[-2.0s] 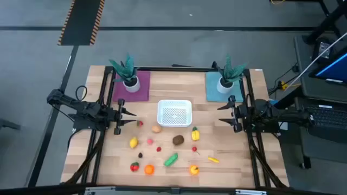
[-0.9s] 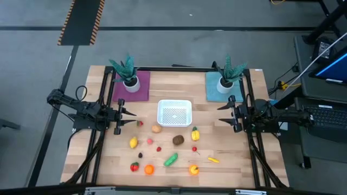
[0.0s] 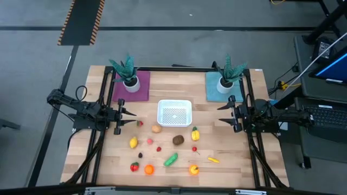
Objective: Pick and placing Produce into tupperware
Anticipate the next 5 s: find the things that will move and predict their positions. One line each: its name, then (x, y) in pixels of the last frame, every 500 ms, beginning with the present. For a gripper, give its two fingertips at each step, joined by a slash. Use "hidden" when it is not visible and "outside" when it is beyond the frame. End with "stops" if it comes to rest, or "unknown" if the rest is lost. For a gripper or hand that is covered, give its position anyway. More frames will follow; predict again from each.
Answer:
robot's right gripper: (219, 119)/(218, 110) (219, 119)/(218, 110) (219, 119)/(218, 110) (219, 119)/(218, 110) (219, 119)/(218, 110) (219, 119)/(218, 110) (219, 119)/(218, 110) (219, 119)/(218, 110) (219, 119)/(218, 110) (219, 115)/(218, 106) (219, 110)/(219, 102)

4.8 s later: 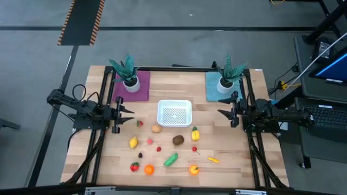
robot's left gripper: (135, 113)/(134, 118) (135, 111)/(134, 115) (137, 109)/(137, 113) (150, 116)/(150, 120) (153, 117)/(153, 121) (153, 118)/(153, 122) (152, 118)/(152, 122) (150, 118)/(150, 122) stops
robot's right gripper: (218, 110)/(219, 101) (220, 110)/(219, 102) (217, 110)/(217, 101) (214, 118)/(213, 108) (214, 119)/(213, 110) (212, 126)/(211, 117) (208, 129)/(209, 121) (202, 131)/(204, 124) (196, 132)/(199, 126) (194, 133)/(196, 126) (196, 130)/(200, 124)

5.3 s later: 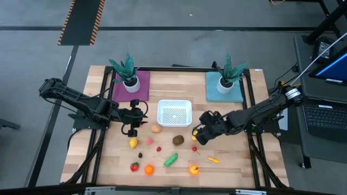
robot's right gripper: (197, 131)/(203, 124) (196, 136)/(202, 130) (193, 136)/(200, 131) (193, 136)/(200, 131) (192, 137)/(199, 132) (192, 137)/(200, 133) (192, 137)/(199, 133) (191, 137)/(198, 133) (190, 135)/(198, 131) (191, 134)/(197, 131) (194, 134)/(199, 131)

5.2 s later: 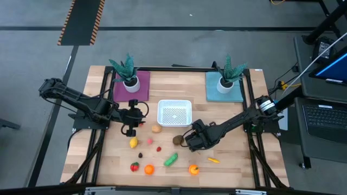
yellow toy pineapple: (196, 132) (199, 124) (200, 124) (200, 126) (202, 125) (202, 120) (197, 110) (188, 105) (180, 105) (180, 106) (179, 108)
robot's left gripper: (146, 118)/(145, 121) (146, 118)/(145, 121) (150, 124)/(150, 128) (155, 127)/(154, 131) (156, 123)/(155, 126) (157, 118)/(157, 118) (157, 109)/(157, 110) stops
robot's right gripper: (196, 133)/(201, 130) (199, 125)/(203, 121) (198, 127)/(203, 123) (197, 130)/(199, 125) (201, 131)/(201, 125) (199, 125)/(200, 119) (193, 114)/(195, 109) (183, 108)/(184, 102) (179, 109)/(179, 104) (181, 111)/(182, 105) (179, 112)/(180, 107)

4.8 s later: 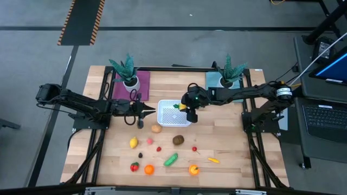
robot's right gripper: (181, 110)/(181, 105) (179, 114)/(179, 108) (178, 114)/(179, 108) (178, 114)/(178, 106) (179, 112)/(180, 105) (178, 110)/(180, 103) (178, 110)/(180, 103) (178, 113)/(179, 104) (178, 116)/(179, 106) stops

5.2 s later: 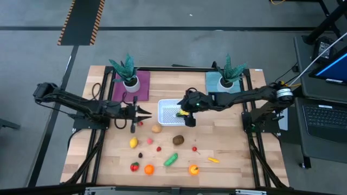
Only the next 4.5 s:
robot's left gripper: (151, 115)/(151, 117) (146, 118)/(146, 118) (146, 118)/(146, 118) (146, 112)/(146, 117) (146, 109)/(146, 117) (147, 111)/(147, 119) (143, 116)/(144, 123) (142, 120)/(143, 127) (139, 121)/(140, 128) (139, 122)/(140, 128)
robot's right gripper: (178, 116)/(178, 105) (191, 119)/(191, 107) (200, 121)/(199, 110) (200, 121)/(199, 110) (200, 120)/(199, 111) (200, 117)/(200, 117) stops

